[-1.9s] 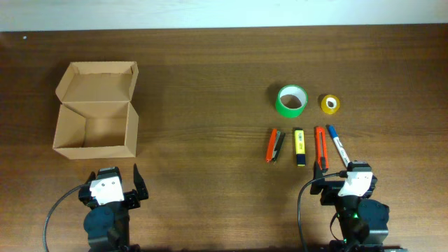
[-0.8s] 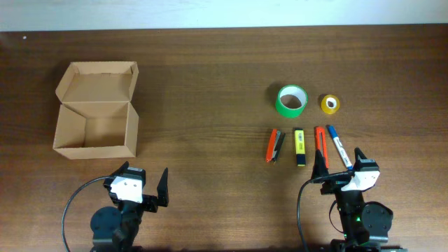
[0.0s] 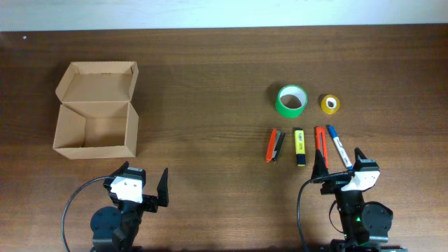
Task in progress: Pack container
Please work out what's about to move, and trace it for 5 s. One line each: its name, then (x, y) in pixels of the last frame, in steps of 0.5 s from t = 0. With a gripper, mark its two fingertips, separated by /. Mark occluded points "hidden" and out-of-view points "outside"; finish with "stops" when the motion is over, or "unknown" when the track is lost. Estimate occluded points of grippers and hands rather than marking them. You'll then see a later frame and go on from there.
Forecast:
robot's right gripper: (319, 151)/(356, 149) (319, 151)/(356, 149) (319, 151)/(356, 149) (319, 151)/(355, 149) (319, 151)/(356, 149) (319, 151)/(355, 149) (319, 151)/(355, 149) (318, 153)/(352, 153) (323, 126)/(359, 123) (302, 87)/(325, 75) (293, 83)/(309, 78)

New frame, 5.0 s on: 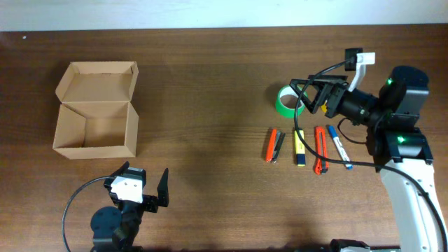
robot's left gripper: (130, 164)/(166, 170) (130, 164)/(166, 170) (130, 165)/(166, 170) (127, 159)/(164, 165) (105, 154)/(144, 149) (94, 83)/(136, 83) (91, 99)/(131, 98) (97, 106)/(130, 105) (104, 117)/(133, 116) (112, 124)/(140, 123) (125, 128)/(141, 127)
robot's right gripper: (293, 83)/(309, 78) (294, 72)/(321, 72) (287, 62)/(321, 56) (289, 72)/(324, 67) (297, 73)/(334, 68) (308, 76)/(345, 72) (334, 85)/(372, 89) (343, 85)/(380, 91) stops

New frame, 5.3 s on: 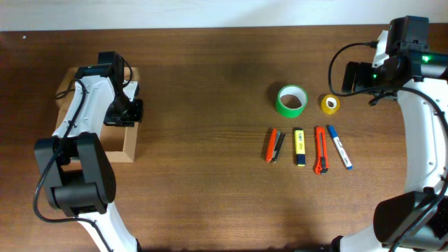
open cardboard box: (97, 115) (109, 101) (128, 92) (156, 92) (184, 93) (202, 93) (204, 93) stops
robot's left gripper: (133, 127)/(133, 127) (141, 125)/(141, 125) (163, 91)/(164, 91) (214, 91)/(215, 91) (228, 99)/(228, 99) (234, 105)/(234, 105) (238, 106)/(238, 106) (234, 105)/(240, 105) (230, 100)/(239, 101) (226, 79)/(242, 82) (220, 72)/(220, 72)
robot's right gripper: (346, 82)/(384, 88) (354, 83)/(392, 91) (369, 85)/(407, 96) (378, 87)/(416, 99) stops

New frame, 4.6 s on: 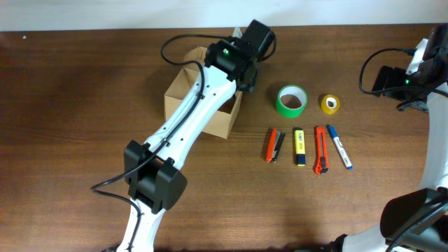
robot's left gripper: (223, 75)/(239, 79) (218, 75)/(218, 75) (216, 92)/(216, 92) (211, 106)/(211, 106) (214, 117)/(214, 117) (196, 101)/(196, 101) (96, 73)/(96, 72) (42, 84)/(59, 77) (46, 80)/(74, 72) (39, 81)/(81, 70) (39, 81)/(81, 70)
robot's right gripper: (377, 88)/(415, 100) (377, 88)/(415, 100) (377, 87)/(415, 99) (377, 87)/(415, 99) (377, 86)/(415, 98) (377, 86)/(415, 98) (377, 87)/(415, 99) (376, 90)/(414, 102) (376, 90)/(414, 102) (367, 87)/(399, 94) (329, 66)/(354, 67)

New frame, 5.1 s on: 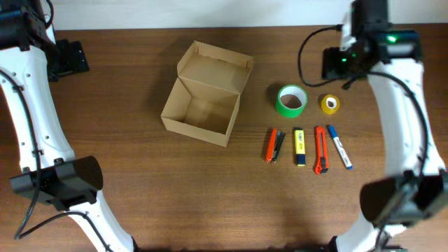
green tape roll: (291, 102) (291, 102) (291, 102) (291, 104) (286, 109) (267, 97) (249, 84) (230, 78) (212, 96) (210, 105) (212, 110)
robot's right gripper: (322, 71)/(346, 71) (308, 78)/(332, 79) (300, 93)/(321, 94) (299, 107)/(315, 107) (302, 114)/(303, 114) (307, 96)/(307, 96) (287, 53)/(287, 53) (238, 74)/(238, 74) (219, 86)/(219, 86) (216, 98)/(216, 98) (222, 101)/(222, 101)

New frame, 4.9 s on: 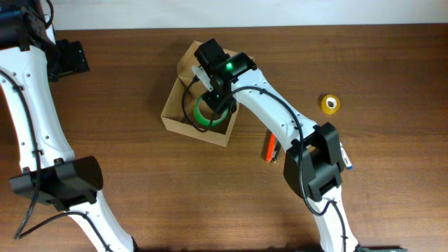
open cardboard box: (207, 94) (211, 95) (215, 96) (218, 97) stops
green tape roll: (211, 110) (214, 113) (217, 116) (219, 118) stops
robot's right gripper: (221, 101)/(221, 101) (224, 104)/(224, 103) (228, 112)/(228, 112) (225, 116)/(233, 108) (227, 112)/(237, 104) (230, 98)/(237, 92) (280, 69)/(280, 69) (361, 88)/(361, 88) (346, 100)/(357, 102) (336, 102)/(354, 106) (332, 103)/(350, 106)

